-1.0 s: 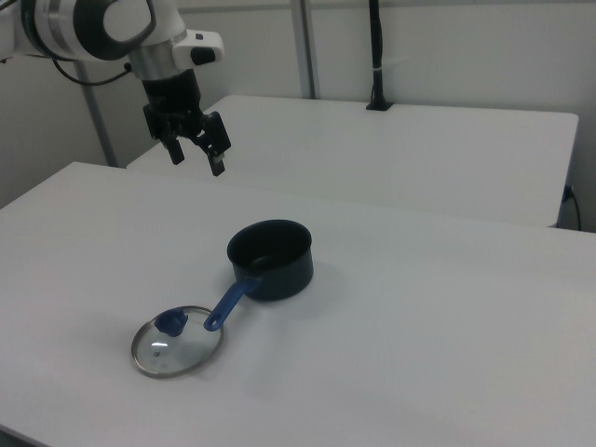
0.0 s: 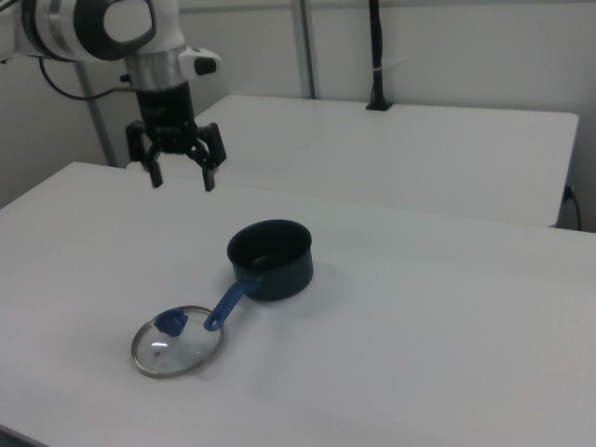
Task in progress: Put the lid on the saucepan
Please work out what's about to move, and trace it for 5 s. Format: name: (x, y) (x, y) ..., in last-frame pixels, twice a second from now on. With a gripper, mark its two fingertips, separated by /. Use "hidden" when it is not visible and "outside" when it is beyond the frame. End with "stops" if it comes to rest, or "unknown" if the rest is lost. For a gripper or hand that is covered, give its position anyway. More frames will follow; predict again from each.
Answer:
glass lid with blue knob: (177, 341) (177, 341) (177, 341) (179, 340) (181, 340) (189, 274) (198, 202) (244, 212) (267, 228) (259, 236) (258, 240)
gripper: (207, 189)/(159, 186) (173, 256)/(125, 253) (166, 307)/(137, 293) (180, 332)/(156, 317) (181, 344)/(166, 334) (147, 294)/(129, 290) (179, 199)/(162, 197) (275, 223)/(258, 219) (272, 233)/(256, 228) (263, 242)/(246, 237) (274, 237)/(244, 225)

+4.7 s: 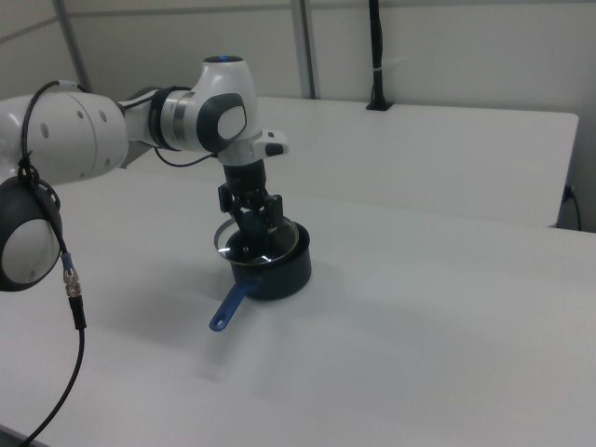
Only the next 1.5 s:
gripper: (267, 241)/(243, 234) (280, 223)/(250, 210) (253, 176)/(223, 165) (214, 171)/(183, 162)

